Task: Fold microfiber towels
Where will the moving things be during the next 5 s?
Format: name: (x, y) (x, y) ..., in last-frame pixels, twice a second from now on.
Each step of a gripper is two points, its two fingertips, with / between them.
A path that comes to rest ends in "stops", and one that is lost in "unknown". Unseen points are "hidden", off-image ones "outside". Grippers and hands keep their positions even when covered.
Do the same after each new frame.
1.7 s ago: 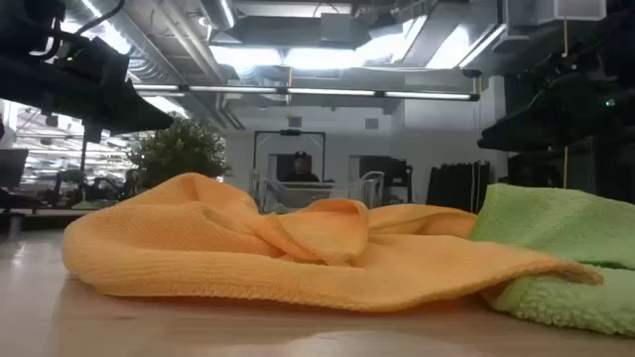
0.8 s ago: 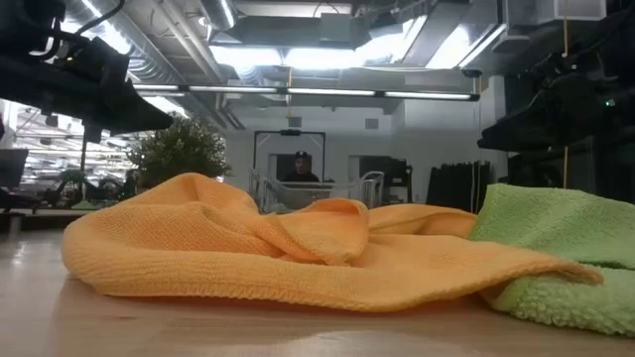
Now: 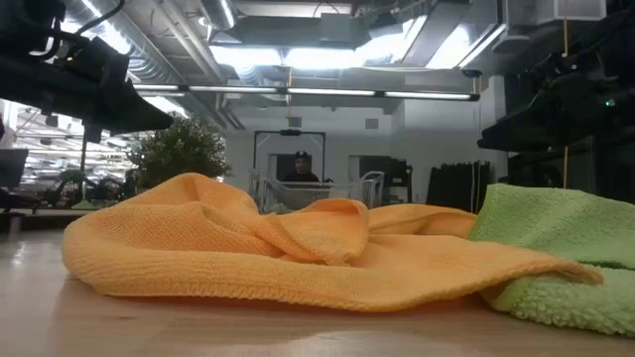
orange microfiber towel: (419, 224) (419, 224) (419, 224) (419, 224) (419, 224) (419, 224) (419, 224) (419, 224) (423, 219) (422, 201) (413, 185)
robot's left gripper: (171, 125)/(173, 123) (171, 125)/(173, 123) (171, 125)/(173, 123) (174, 112)/(176, 106) (176, 96)/(177, 90) (176, 97)/(177, 91) (176, 97)/(177, 91) (176, 98)/(177, 92) (176, 99)/(177, 93) (184, 53)/(184, 47) outside
robot's right gripper: (483, 135)/(478, 144) (483, 135)/(478, 144) (481, 129)/(479, 148) (495, 38)/(480, 88) outside/(471, 36) (509, 138)/(502, 150) (524, 216)/(505, 206) (506, 226)/(495, 212) (517, 225)/(516, 224) (452, 135)/(452, 135) (439, 106)/(439, 106)

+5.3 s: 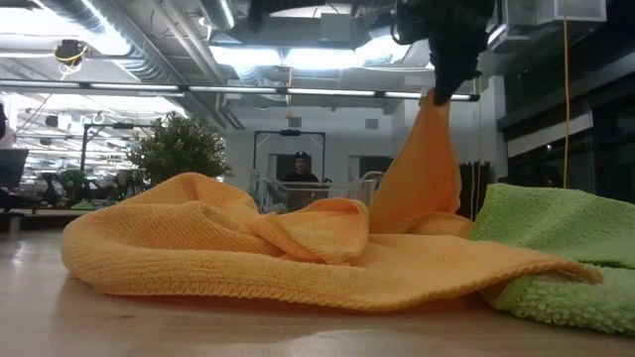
orange microfiber towel: (415, 185) (409, 182) (395, 177) (378, 165) (389, 145) (389, 146) (389, 146) (383, 133) (373, 112) (369, 107) (366, 101)
robot's left gripper: (331, 0)/outside (375, 64)/(384, 49) (377, 89)/(388, 80) (362, 132)/(373, 128) (340, 151)/(349, 148) (330, 142)/(337, 139) (318, 154)/(321, 153) (308, 97)/(308, 97) outside outside outside
robot's right gripper: (438, 105)/(438, 105) (418, 95)/(418, 95) (398, 74)/(398, 74) (387, 47)/(387, 47) (419, 22)/(419, 23) (422, 28)/(422, 28) (422, 28)/(422, 28) (460, 25)/(460, 25) outside (469, 4)/(469, 5) outside

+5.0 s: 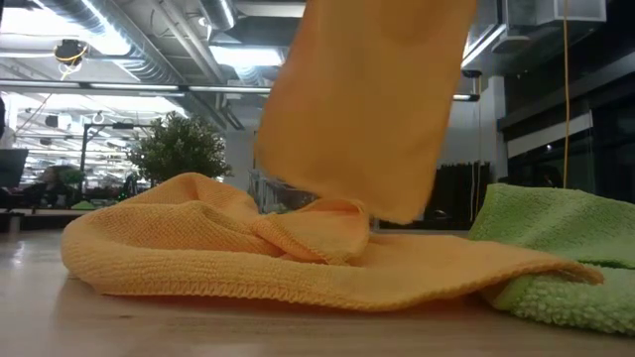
orange microfiber towel: (366, 101) (381, 114) (395, 127) (372, 135) (395, 91) (190, 20) (393, 95) (395, 162) (395, 166) (386, 174) (383, 173)
robot's left gripper: outside outside outside (308, 21)/(308, 21) outside outside outside (294, 75)/(294, 75) (292, 97)/(292, 97) (294, 105)/(294, 105) (294, 96)/(294, 96)
robot's right gripper: outside outside (474, 12)/(474, 12) (446, 63)/(446, 63) outside outside (452, 12)/(452, 12) (455, 83)/(455, 83) (449, 94)/(449, 94) (454, 115)/(454, 115) (460, 106)/(460, 106)

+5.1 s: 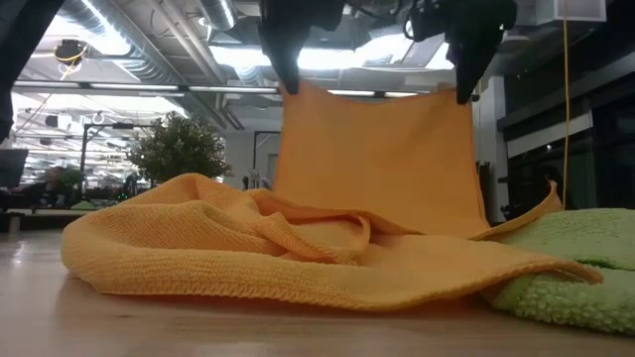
orange microfiber towel: (382, 173) (388, 178) (395, 182) (397, 188) (401, 195) (400, 203) (398, 211) (397, 216) stops
robot's left gripper: (292, 94)/(292, 94) (275, 114)/(275, 114) (272, 128)/(272, 128) (274, 126)/(274, 126) (269, 149)/(269, 149) (249, 176)/(249, 176) (246, 176)/(246, 170) (284, 90)/(286, 77) (323, 68)/(329, 57) (327, 72)/(335, 62) (327, 73)/(335, 64)
robot's right gripper: (463, 105)/(463, 105) (494, 132)/(494, 132) (526, 155)/(526, 155) (534, 159)/(534, 159) (563, 180)/(563, 180) (557, 178)/(557, 178) (578, 173)/(560, 179) (600, 106)/(573, 125) (541, 119)/(545, 130) (490, 213)/(495, 216) (513, 239)/(517, 236)

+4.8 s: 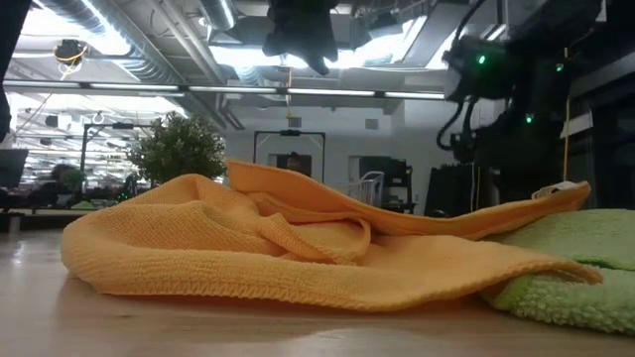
orange microfiber towel: (397, 217) (397, 217) (397, 217) (397, 217) (402, 227) (409, 230) (415, 233) (420, 234) (416, 233) (415, 233) (427, 234)
robot's right gripper: (508, 240)/(512, 240) (496, 226)/(500, 224) (463, 208)/(466, 211) (487, 249)/(488, 247) (491, 240)/(490, 234) (463, 207)/(465, 205) (501, 225)/(508, 227) (525, 245)/(531, 243) (489, 213)/(496, 212) (414, 196)/(420, 199) (434, 238)/(435, 242)

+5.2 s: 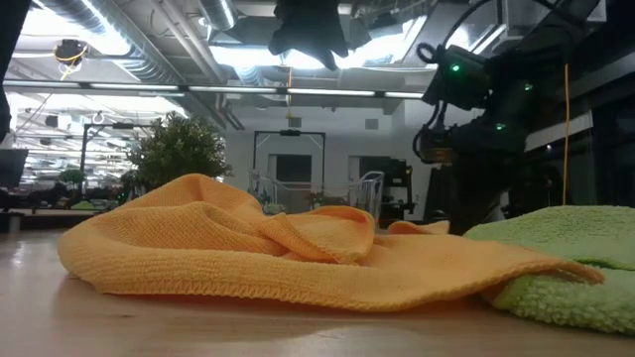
orange microfiber towel: (435, 235) (471, 236) (476, 236) (476, 236) (480, 237) (485, 238) (488, 239) (488, 239) (488, 239) (488, 223) (486, 186)
robot's left gripper: (336, 68)/(345, 58) (345, 63)/(352, 52) (423, 55)/(429, 39) (451, 159)/(462, 149) (454, 214)/(464, 212) (454, 237)/(461, 242) (447, 257)/(453, 264) (446, 256)/(452, 265) (448, 255)/(450, 257) (422, 233)/(422, 233) (380, 133)/(380, 133)
robot's right gripper: (460, 243)/(460, 247) (497, 191)/(495, 198) (562, 104)/(562, 112) (589, 107)/(584, 115) (632, 208)/(621, 218) (624, 221)/(615, 229) outside/(611, 248) (613, 257)/(592, 250) (616, 259)/(608, 256) (596, 216)/(595, 216) (542, 133)/(542, 134)

